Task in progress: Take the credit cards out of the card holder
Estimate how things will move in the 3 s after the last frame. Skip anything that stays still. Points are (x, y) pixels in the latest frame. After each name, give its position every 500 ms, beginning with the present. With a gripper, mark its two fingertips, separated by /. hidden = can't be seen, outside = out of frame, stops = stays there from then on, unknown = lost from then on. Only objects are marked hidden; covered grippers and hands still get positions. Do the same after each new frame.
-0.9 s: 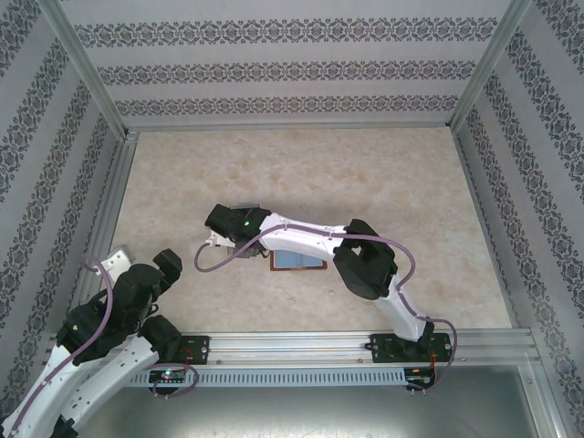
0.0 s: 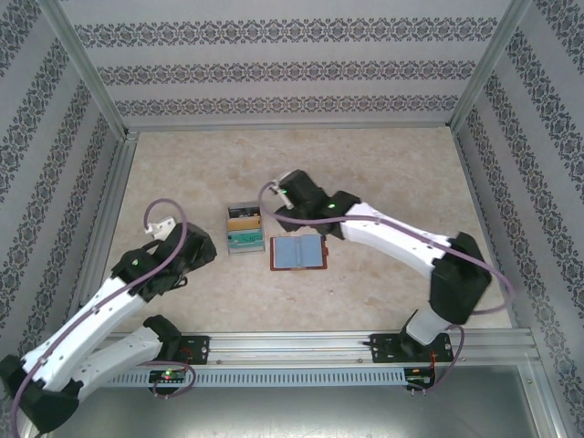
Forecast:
robot's left gripper: (170, 260)/(204, 245) (166, 229)/(200, 220) (156, 212)/(188, 203) (156, 188)/(188, 183) (155, 207)/(186, 201) (173, 210)/(202, 209) (175, 207)/(205, 208)
robot's right gripper: (282, 215)/(299, 201) (341, 211)/(375, 211) (385, 209)/(417, 217) (383, 196)/(415, 199) (379, 193)/(410, 194) (376, 201)/(407, 201) (377, 197)/(407, 198)

